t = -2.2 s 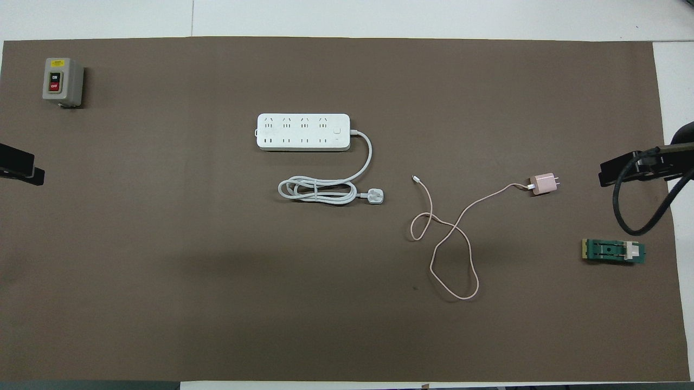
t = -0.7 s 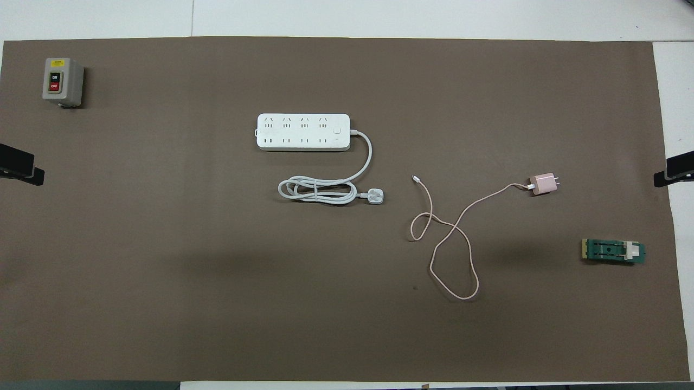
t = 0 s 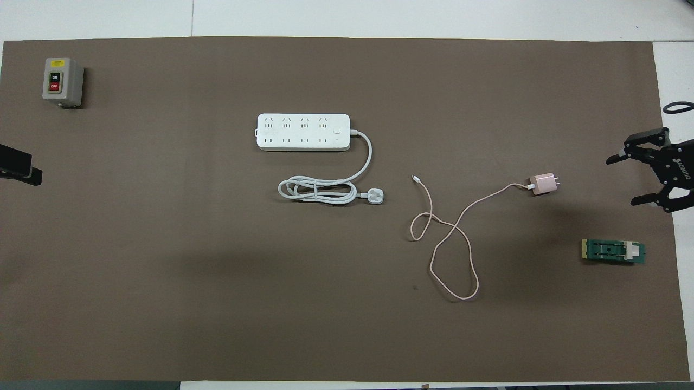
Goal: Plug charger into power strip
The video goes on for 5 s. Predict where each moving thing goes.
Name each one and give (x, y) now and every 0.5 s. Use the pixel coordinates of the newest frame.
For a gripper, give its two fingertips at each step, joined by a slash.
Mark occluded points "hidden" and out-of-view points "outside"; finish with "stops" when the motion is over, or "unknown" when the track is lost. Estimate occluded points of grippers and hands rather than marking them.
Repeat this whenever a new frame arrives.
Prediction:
pink charger with cable: (543, 184) (543, 184) (543, 184) (543, 184) (543, 185) (541, 186) (529, 174) (468, 161) (384, 158) (325, 170) (290, 182)
robot's left gripper: (34, 178)/outside (33, 178)/outside (33, 178)/outside (33, 178)/outside (35, 178)/outside (33, 172)/outside (73, 164)/(33, 177) (105, 140)/(101, 163) (161, 133)/(171, 153) (224, 150)/(233, 168) (254, 171)/(258, 186)
robot's right gripper: (630, 200)/(607, 162) (574, 203)/(557, 166) (556, 205)/(539, 170) (557, 204)/(541, 169) (547, 196)/(536, 170) (544, 192)/(537, 174) (535, 185)/(526, 167) (467, 169)/(458, 148) (384, 164)/(378, 141) (319, 180)/(314, 156) (294, 188)/(291, 164)

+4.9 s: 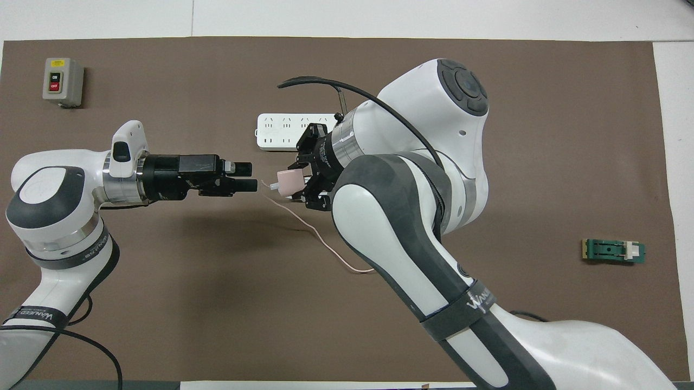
pink charger with cable: (291, 182) (287, 182) (287, 182) (287, 182) (287, 182) (287, 182) (287, 180) (287, 180) (261, 167) (212, 143) (168, 117)
robot's left gripper: (250, 168)/(255, 183) (262, 169)/(267, 184) (277, 173)/(280, 187) (280, 175)/(283, 189) (292, 182)/(293, 194) (288, 180)/(289, 191) (292, 183)/(293, 190) (292, 184)/(293, 189) (280, 180)/(280, 183) (217, 152)/(214, 153) (174, 128)/(165, 123)
robot's right gripper: (295, 190)/(292, 165) (290, 190)/(288, 166) (291, 190)/(288, 165) (291, 190)/(288, 165) (291, 190)/(288, 165) (291, 190)/(288, 165) (291, 190)/(288, 165) (290, 190)/(288, 165) (291, 195)/(289, 158) (298, 195)/(295, 146) (361, 148)/(363, 96)

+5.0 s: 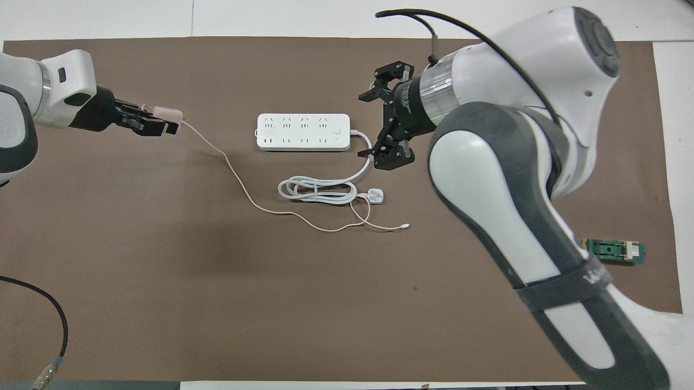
pink charger with cable: (167, 116) (205, 102) (256, 110) hidden hidden hidden hidden hidden hidden hidden hidden
robot's left gripper: (173, 127)/(164, 122) (206, 112)/(197, 102) (252, 120)/(245, 108) (251, 134)/(246, 121) (260, 138)/(256, 125) (259, 140)/(255, 127) stops
robot's right gripper: (364, 146)/(365, 94) (451, 131)/(444, 76) (520, 138)/(493, 91) (590, 141)/(544, 115) (647, 151)/(592, 145) (682, 185)/(620, 189) (674, 187)/(613, 191) stops

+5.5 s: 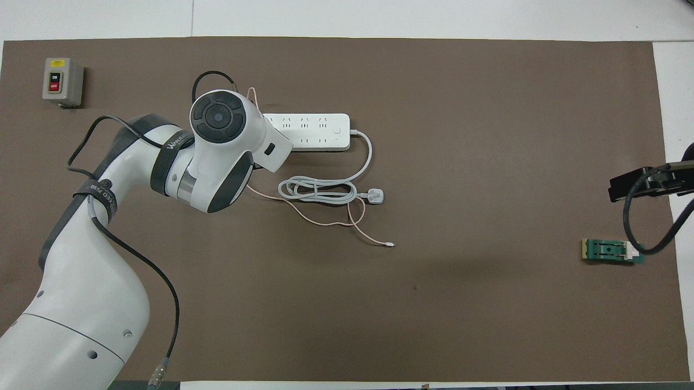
robot's left gripper: (260, 146)/(258, 133) (259, 147)/(256, 134) (259, 146)/(256, 133) (259, 146)/(258, 133) (260, 146)/(259, 133) (259, 144)/(260, 131) (260, 144)/(261, 131) (260, 145)/(261, 132) (264, 147)/(264, 134) (261, 146)/(262, 130) (230, 126)/(222, 85)

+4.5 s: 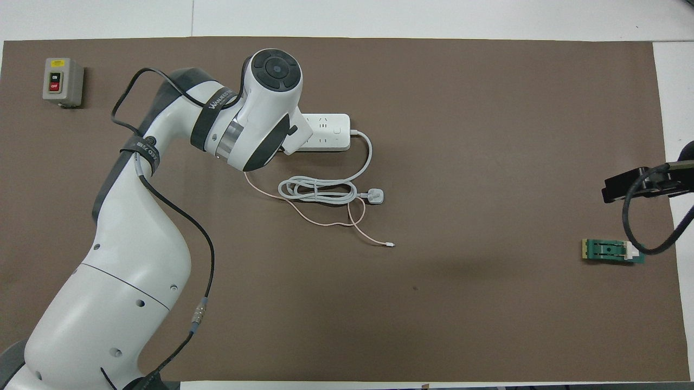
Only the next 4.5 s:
robot's left gripper: (262, 146)/(263, 131) (232, 128)/(225, 87) (125, 129)/(103, 81) (34, 159)/outside (31, 180)/outside (7, 188)/outside outside (12, 195)/outside (16, 195)/outside (32, 187)/outside

